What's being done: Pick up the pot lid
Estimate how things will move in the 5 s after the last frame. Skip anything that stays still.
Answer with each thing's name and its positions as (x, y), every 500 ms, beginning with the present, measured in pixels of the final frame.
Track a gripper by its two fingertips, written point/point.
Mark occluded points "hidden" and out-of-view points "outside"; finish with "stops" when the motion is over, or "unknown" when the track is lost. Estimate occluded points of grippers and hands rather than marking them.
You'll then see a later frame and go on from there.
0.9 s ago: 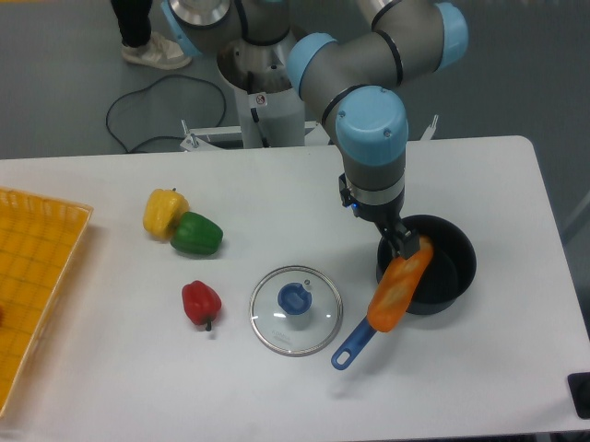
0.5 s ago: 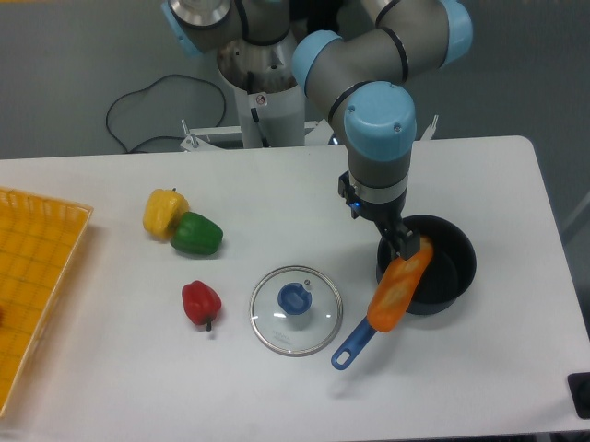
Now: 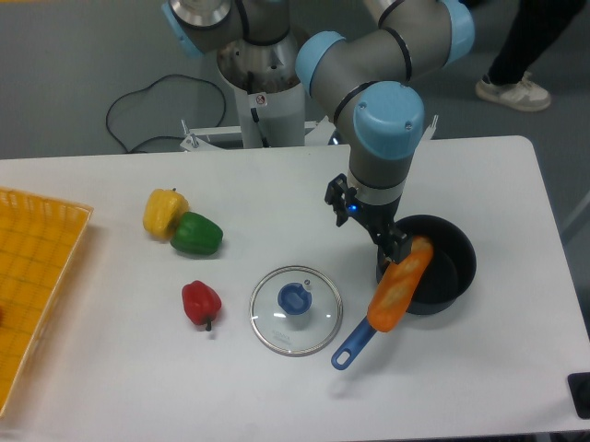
gripper: (380, 263)/(341, 227) (368, 256)/(324, 227) (346, 273)/(301, 246) (327, 288)/(283, 260) (327, 295)/(284, 268) (327, 310)/(284, 285) (324, 314)/(282, 289) (320, 316)/(279, 291) stops

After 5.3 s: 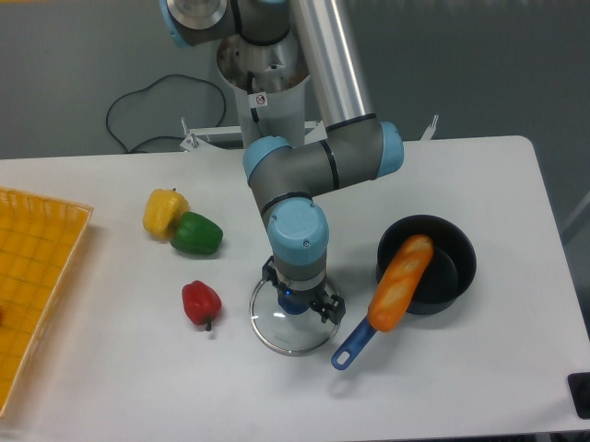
glass pot lid with blue knob: (296, 310) (296, 310) (296, 310) (296, 310) (296, 310) (295, 310) (295, 309) (296, 309) (297, 307) (300, 303) (309, 290)
gripper: (326, 318)/(285, 293) (321, 316)/(280, 290) (317, 316)/(277, 290) (316, 313)/(276, 287) (314, 312)/(274, 286) (311, 311)/(278, 289) (308, 309)/(283, 293) (304, 307)/(287, 296) (306, 305)/(289, 294) (310, 300)/(292, 289) (318, 290)/(299, 278)

